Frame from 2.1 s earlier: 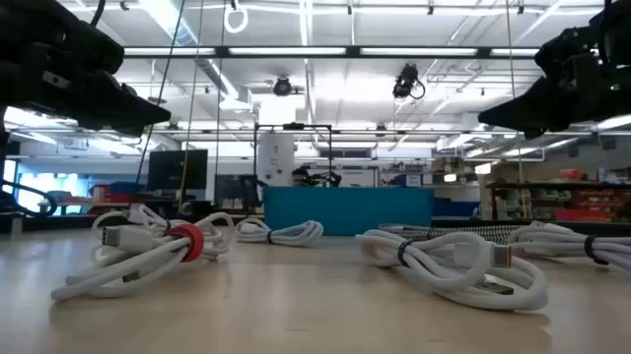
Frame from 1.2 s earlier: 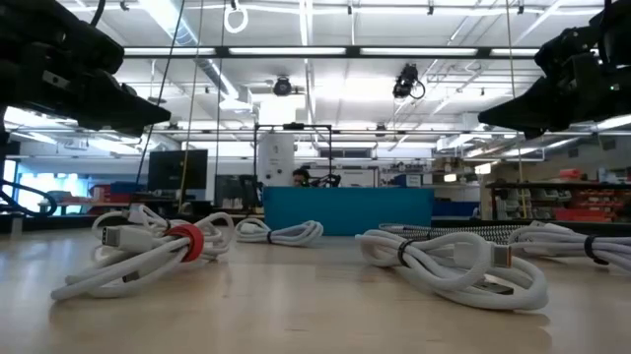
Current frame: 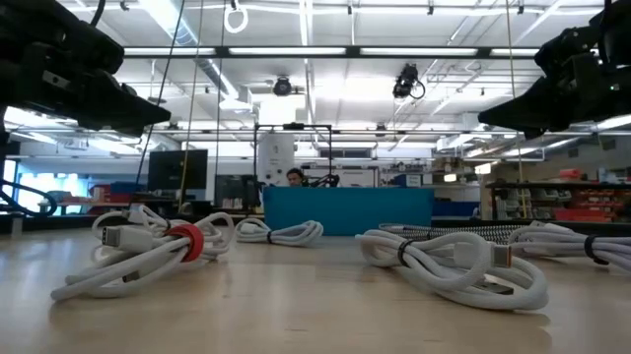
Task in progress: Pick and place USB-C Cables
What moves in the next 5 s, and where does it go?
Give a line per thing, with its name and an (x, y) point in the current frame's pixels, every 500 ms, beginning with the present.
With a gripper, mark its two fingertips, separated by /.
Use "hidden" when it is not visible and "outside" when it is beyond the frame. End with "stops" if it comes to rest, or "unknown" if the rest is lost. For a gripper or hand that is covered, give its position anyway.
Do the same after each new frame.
robot's left gripper: (168, 117)/(166, 116) (170, 116)/(168, 114) (183, 47)/(182, 43) (182, 45)/(181, 41) (192, 43)/(192, 26) (188, 97)/(200, 86) (174, 161)/(193, 151) (153, 206)/(178, 200) (149, 219)/(175, 214) (143, 244)/(169, 243) (152, 242)/(157, 243)
robot's right gripper: (480, 121)/(479, 122) (479, 119)/(478, 119) (480, 47)/(479, 50) (489, 26)/(488, 29) (494, 17)/(492, 24) outside outside stops

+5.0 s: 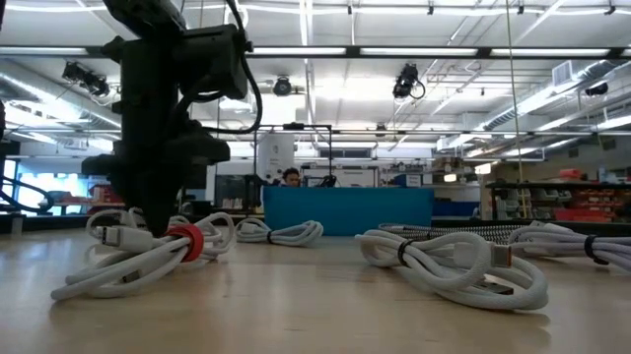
thin white coiled cable: (145, 229) (268, 106) (301, 54) (317, 116) (326, 174) hidden hidden hidden hidden hidden hidden
robot's left gripper: (152, 242)/(157, 243) (283, 112)/(286, 110) (310, 56)/(312, 54) (324, 121)/(325, 120) (331, 176)/(331, 175) (330, 199)/(330, 199) (324, 226)/(324, 226) (324, 226)/(324, 226) (327, 197)/(328, 197) (328, 102)/(329, 88) (318, 76)/(311, 61)

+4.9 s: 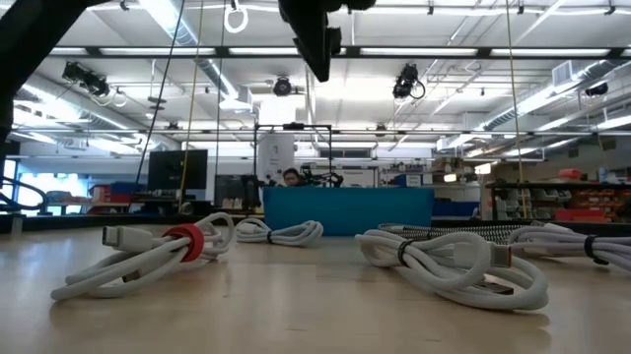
black-and-white braided cable: (457, 236) (457, 236) (457, 236) (457, 236) (457, 236) (455, 235) (453, 233) (431, 180) (399, 108) (384, 100) (368, 92)
robot's left gripper: (322, 79)/(316, 62) (282, 93)/(274, 82) (271, 102)/(271, 93) (270, 65)/(271, 53) outside outside stops
robot's right gripper: outside outside (527, 24)/(522, 45) (554, 100)/(550, 118) (515, 142)/(517, 157) (515, 219)/(520, 228) (504, 245)/(510, 252) (509, 249)/(509, 250) (446, 46)/(446, 51) (438, 30)/(438, 33) (411, 91)/(411, 92)

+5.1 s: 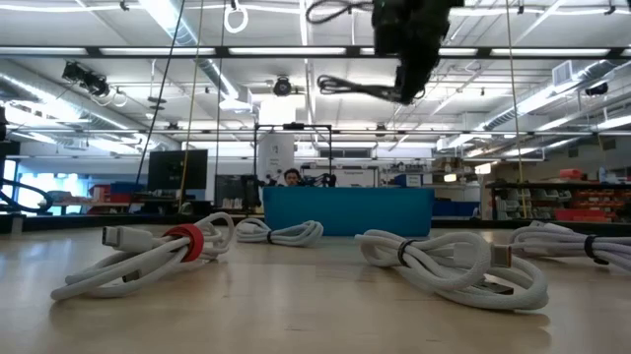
black-and-white braided cable: (365, 90) (343, 139) (338, 168) (339, 175) (337, 177) hidden hidden hidden hidden hidden hidden
robot's right gripper: (404, 102)/(403, 104) (385, 154)/(384, 156) (384, 174)/(383, 175) (383, 181)/(382, 181) (389, 190)/(388, 190) (389, 198)/(387, 198) (391, 184)/(387, 185) (390, 65)/(389, 72) (476, 41)/(476, 48) (571, 102)/(589, 120) (593, 186)/(618, 205)

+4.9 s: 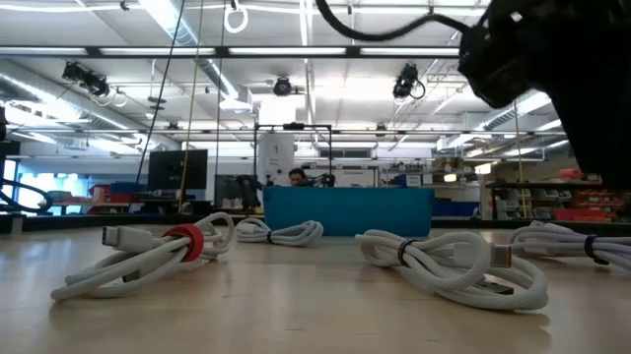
lilac coiled cable with black strap: (584, 246) (585, 246) (592, 245) hidden hidden hidden hidden (417, 0) (415, 0) (410, 0) (408, 0)
robot's right gripper: (598, 174)/(621, 190) (622, 237)/outside outside (454, 98)/(456, 101) outside outside outside outside outside outside outside

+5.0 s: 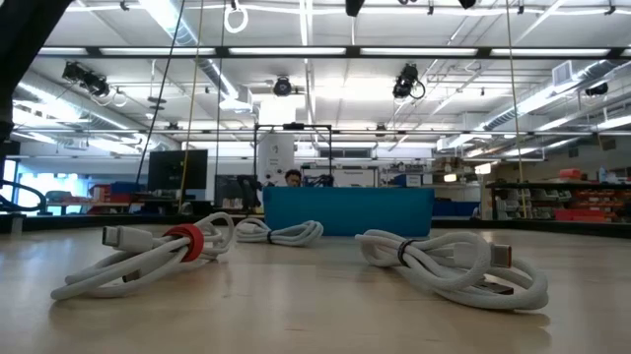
lilac coiled cable with black strap: (408, 0) hidden (390, 1) (342, 47) (323, 95) (312, 143) (309, 173) (313, 182) hidden hidden hidden
robot's left gripper: outside outside outside (356, 41)/(356, 38) (352, 112)/(351, 109) (327, 159)/(327, 157) (324, 176)/(324, 174) (327, 184)/(327, 183) (327, 190)/(326, 187) (327, 184)/(327, 180) (313, 152)/(313, 151)

